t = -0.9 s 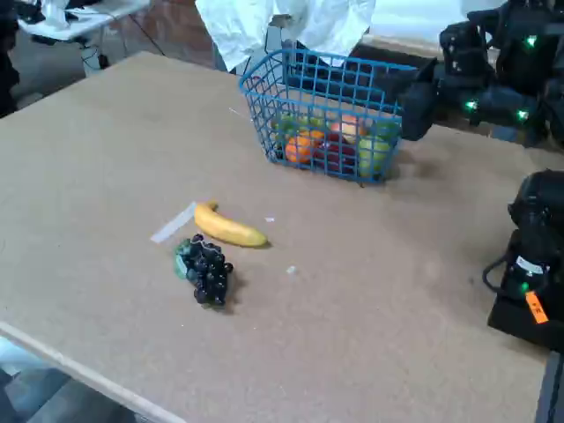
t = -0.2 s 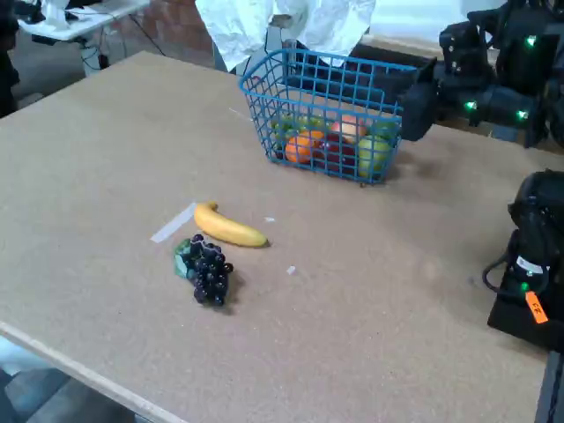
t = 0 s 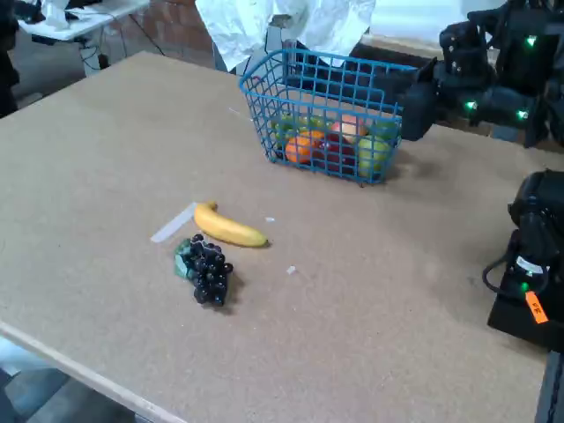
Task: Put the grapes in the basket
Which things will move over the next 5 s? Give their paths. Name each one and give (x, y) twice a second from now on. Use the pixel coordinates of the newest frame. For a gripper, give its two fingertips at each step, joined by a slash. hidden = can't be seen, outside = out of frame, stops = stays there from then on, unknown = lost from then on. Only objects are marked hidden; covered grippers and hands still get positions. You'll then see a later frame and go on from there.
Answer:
dark purple grape bunch: (204, 270) (204, 270) (204, 270) (204, 270) (204, 270) (203, 270) (203, 270) (197, 272) (188, 271) (134, 210) (179, 4)
gripper: (374, 78)/(374, 78) (365, 78)/(365, 78) (269, 81)/(272, 78) (205, 209)/(214, 189) (215, 245)/(227, 224) (219, 242)/(237, 222) (208, 253)/(234, 243) (192, 280)/(219, 271) (184, 274)/(200, 269) (130, 193)/(139, 185) outside

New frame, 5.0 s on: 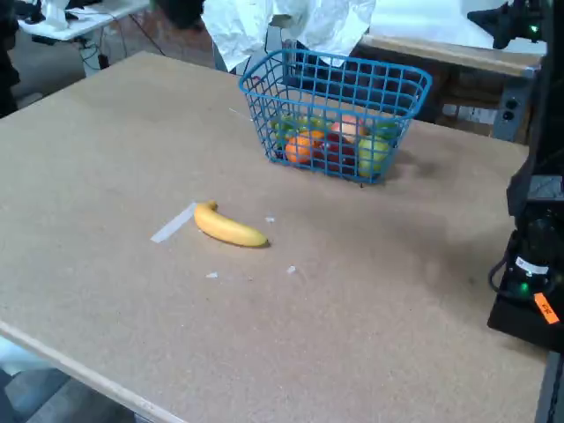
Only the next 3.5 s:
dark purple grape bunch: (179, 4) hidden (316, 28) (337, 63) (335, 90) (316, 128) (308, 128) (304, 129)
gripper: outside outside outside (336, 50)/(345, 46) (334, 80)/(343, 77) (320, 74)/(346, 66) stops

